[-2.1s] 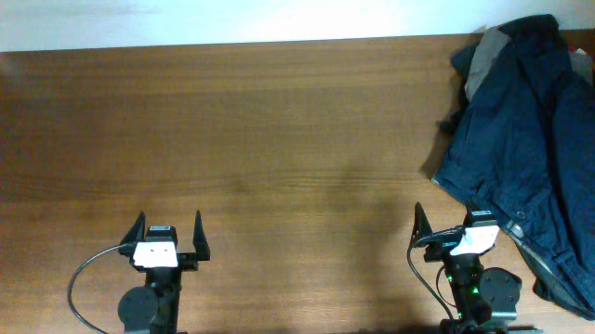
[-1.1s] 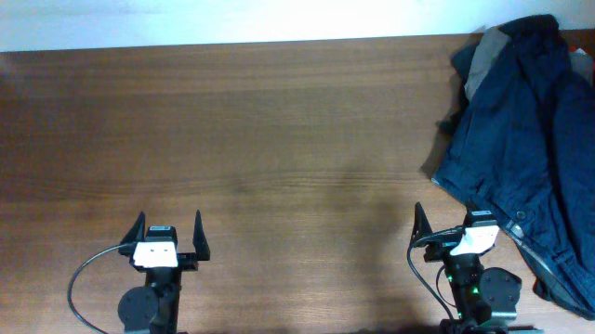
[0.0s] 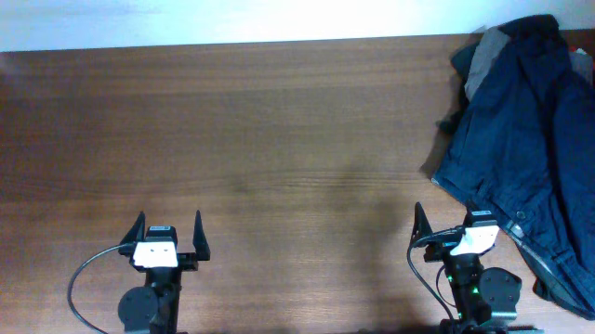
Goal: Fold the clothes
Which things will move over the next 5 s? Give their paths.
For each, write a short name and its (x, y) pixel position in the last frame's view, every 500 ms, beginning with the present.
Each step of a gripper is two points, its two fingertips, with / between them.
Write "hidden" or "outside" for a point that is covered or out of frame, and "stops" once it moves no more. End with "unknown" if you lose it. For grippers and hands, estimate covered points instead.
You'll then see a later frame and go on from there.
navy blue shorts: (534, 160) (534, 160) (534, 160) (534, 160) (534, 160) (534, 160) (522, 153) (465, 159) (392, 174) (392, 174) (388, 173)
robot's left gripper: (144, 214)/(196, 212) (144, 213)/(195, 211) (147, 213)/(197, 209) (146, 181)/(196, 178) (147, 154)/(197, 152) (160, 155)/(202, 152) (167, 152)/(195, 150) (165, 149)/(196, 147) (168, 143)/(213, 143) (242, 155)/(271, 162) (263, 166)/(266, 167)
robot's right gripper: (418, 204)/(466, 200) (418, 204)/(466, 200) (419, 201)/(464, 200) (425, 165)/(470, 174) (436, 151)/(478, 158) (436, 173)/(449, 177) (456, 154)/(457, 154) (308, 147)/(308, 147) (320, 121)/(366, 113) (395, 120)/(445, 123) (396, 126)/(446, 129)

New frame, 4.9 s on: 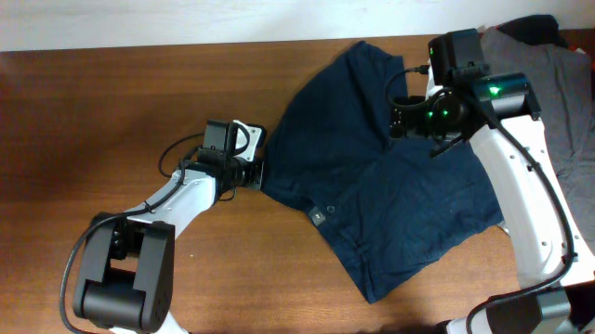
navy blue shorts: (392, 174) (361, 168) (258, 156) (258, 156) (256, 156) (250, 156) (243, 155) (238, 154) (237, 149) (236, 149) (241, 154)
robot's left gripper: (259, 166)/(269, 168) (232, 136)/(233, 136) (160, 152)/(194, 135) (175, 216)/(212, 198) (202, 250)/(205, 249) (153, 247)/(158, 243) (161, 277)/(187, 248) (171, 283)/(195, 251) (182, 233)/(182, 233) (159, 211)/(159, 211) (161, 235)/(161, 235)
robot's right gripper: (396, 125)/(446, 128) (397, 134)/(448, 137) (397, 134)/(448, 137) (394, 144)/(443, 146) (389, 153)/(436, 154) (369, 187)/(412, 187) (336, 237)/(369, 223) (355, 235)/(357, 234) (346, 206)/(346, 206) (347, 200)/(347, 200) (386, 188)/(386, 188)

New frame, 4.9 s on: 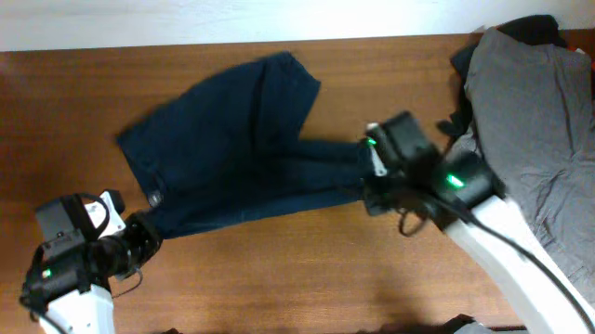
navy blue shorts: (236, 151) (252, 162) (238, 154) (242, 148) (244, 147) (251, 155) (259, 164) (267, 168) (275, 169) (282, 170) (286, 165)
robot's left gripper: (161, 231)/(161, 231) (145, 188)/(145, 188) (143, 153)/(160, 137) (158, 192)/(185, 167) (170, 204)/(199, 179) (166, 210)/(196, 186) (133, 214)/(161, 186) (141, 188)/(168, 166) (162, 178)/(180, 160) (199, 171)/(200, 171) (209, 165)/(210, 165)
robot's right gripper: (377, 188)/(377, 188) (347, 116)/(347, 116) (305, 103)/(338, 90) (337, 122)/(376, 110) (328, 130)/(359, 131) (339, 133)/(339, 133) (372, 173)/(372, 173) (372, 175)/(372, 175) (372, 175)/(372, 175) (372, 175)/(372, 175) (377, 169)/(378, 169)

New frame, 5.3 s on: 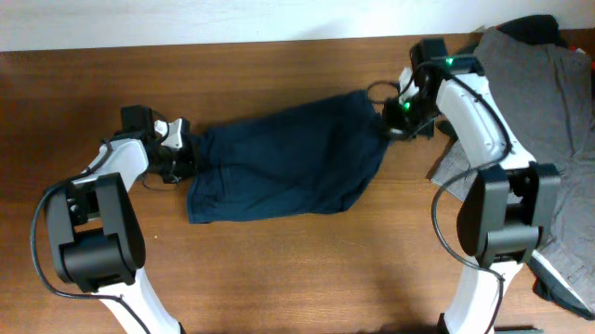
navy blue shorts: (288, 162) (263, 165) (252, 167) (251, 168) (249, 169) (236, 173) (230, 181) (234, 193) (238, 204) stops
robot's left gripper: (211, 165)/(211, 165) (216, 164)/(216, 164) (216, 164)/(216, 164) (213, 167)/(222, 162) (199, 176)/(219, 164) (166, 177)/(186, 162) (182, 169)/(185, 168) (193, 171)/(194, 170) (194, 175)/(201, 172) (173, 170)/(193, 161) (213, 208)/(231, 203)
robot's right gripper: (384, 134)/(384, 134) (239, 147)/(240, 147) (220, 162)/(220, 162) (209, 177)/(209, 177) (209, 181)/(209, 181) (192, 184)/(193, 183) (185, 204)/(185, 203) (175, 210)/(177, 207) (175, 210)/(196, 179) (262, 165)/(294, 141) (282, 190)/(300, 161)

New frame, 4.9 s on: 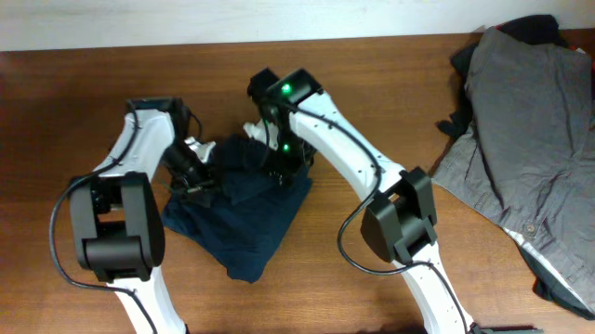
navy blue shorts: (238, 202) (238, 200) (238, 200) (238, 200) (238, 200) (239, 198) (215, 175) (152, 122) (237, 161) (110, 137) (160, 147)
robot's left gripper: (211, 205)/(229, 200) (215, 206)/(231, 202) (196, 191)/(214, 188) (185, 186)/(218, 181) (180, 176)/(220, 174) (190, 180)/(227, 179) (193, 171)/(195, 172) (107, 78)/(111, 78) (211, 129)/(215, 130) (96, 103)/(100, 103) (170, 111)/(173, 112)
robot's right gripper: (283, 188)/(306, 155) (275, 154)/(278, 149) (269, 135)/(275, 129) (310, 96)/(325, 88) (306, 129)/(322, 119) (300, 149)/(316, 137) (301, 149)/(316, 137) (301, 149)/(315, 138) (308, 150)/(320, 141) (389, 114)/(402, 112) (422, 115)/(436, 115)

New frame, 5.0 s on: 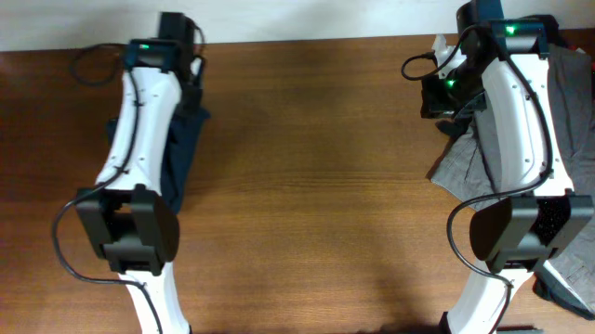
navy blue shorts: (160, 147) (217, 164) (227, 166) (227, 166) (192, 167) (151, 173) (144, 178) (145, 178) (133, 174) (99, 163) (79, 156)
robot's left gripper: (170, 111)/(173, 112) (223, 134)/(248, 143) (217, 131)/(241, 139) (201, 151)/(213, 152) (184, 161)/(200, 161) (114, 181)/(136, 172) (119, 204)/(139, 191) (168, 189)/(192, 183) (180, 170)/(209, 167) (126, 150)/(158, 136) (109, 152)/(147, 135)
robot's right gripper: (422, 115)/(436, 115) (422, 115)/(436, 115) (422, 115)/(436, 115) (415, 115)/(428, 115) (410, 117)/(423, 116) stops

